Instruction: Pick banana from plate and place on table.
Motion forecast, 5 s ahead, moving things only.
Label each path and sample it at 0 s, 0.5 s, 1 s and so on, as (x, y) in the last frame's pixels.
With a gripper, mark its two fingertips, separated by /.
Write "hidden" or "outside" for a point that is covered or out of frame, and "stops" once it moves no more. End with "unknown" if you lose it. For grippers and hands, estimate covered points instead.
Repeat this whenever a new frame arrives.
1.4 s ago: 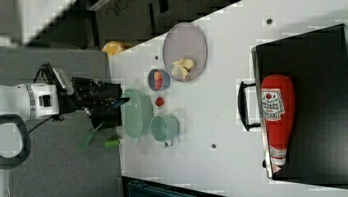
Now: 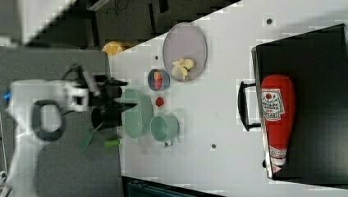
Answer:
peeled toy banana: (183, 67) (183, 67) (183, 67) (183, 67) (183, 66) (184, 60) (172, 58) (132, 61) (152, 85) (203, 121) (205, 120)
black robot gripper: (128, 83)/(137, 104) (147, 71)/(156, 90) (166, 58)/(174, 76) (177, 53)/(185, 68) (178, 59)/(186, 70) (179, 56)/(184, 63) (167, 54)/(173, 61) (123, 54)/(132, 65) (144, 79)/(151, 90) (196, 114)/(200, 123) (173, 105)/(179, 120)

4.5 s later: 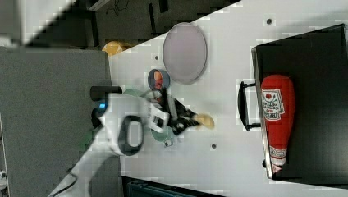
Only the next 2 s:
black robot gripper: (197, 115)/(201, 124) (174, 105)/(180, 120) (151, 96)/(159, 117) (117, 96)/(127, 122) (93, 102)/(104, 131)

